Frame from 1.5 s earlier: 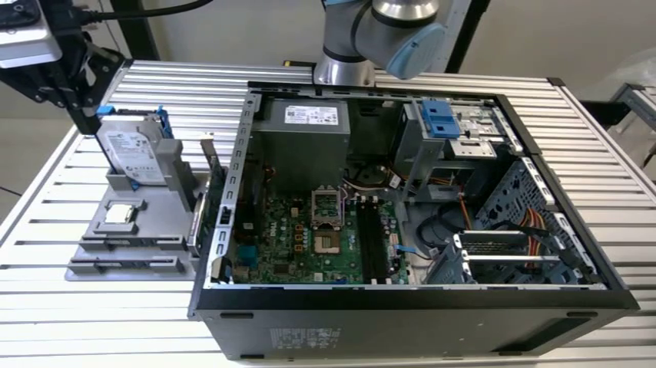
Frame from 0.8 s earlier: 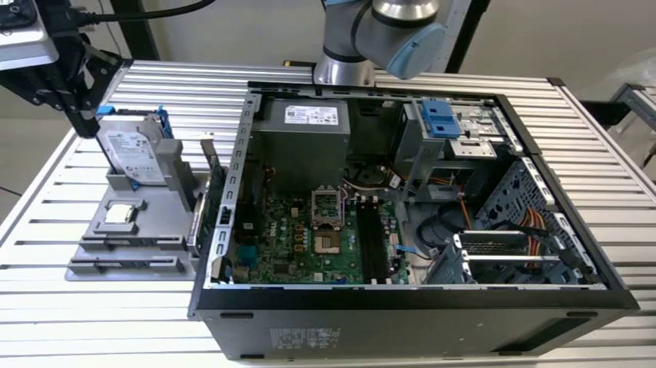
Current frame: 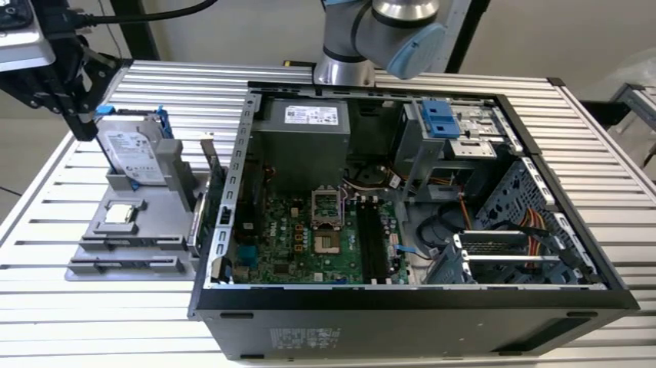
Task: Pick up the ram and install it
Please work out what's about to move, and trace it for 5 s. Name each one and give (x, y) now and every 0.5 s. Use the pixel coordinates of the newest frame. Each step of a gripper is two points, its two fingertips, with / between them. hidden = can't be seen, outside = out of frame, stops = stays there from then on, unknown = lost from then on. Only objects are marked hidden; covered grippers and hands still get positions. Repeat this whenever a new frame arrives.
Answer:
gripper: (88, 136)/(88, 136) (87, 138)/(87, 138) (86, 141)/(86, 141) (84, 144)/(84, 144) (83, 147)/(83, 147) stops

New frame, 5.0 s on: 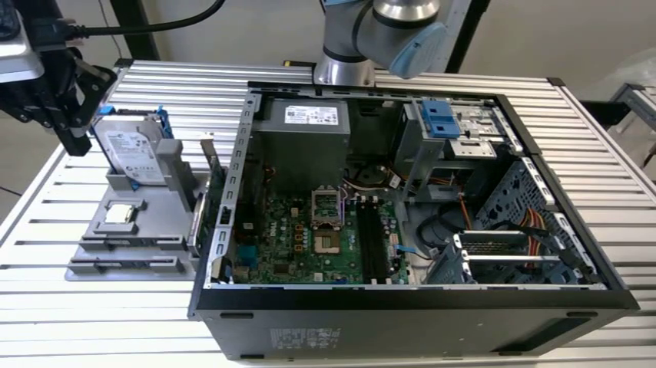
gripper: (81, 151)/(81, 151) (81, 151)/(81, 151) (81, 151)/(81, 151) (82, 151)/(82, 151) (84, 147)/(84, 147) stops

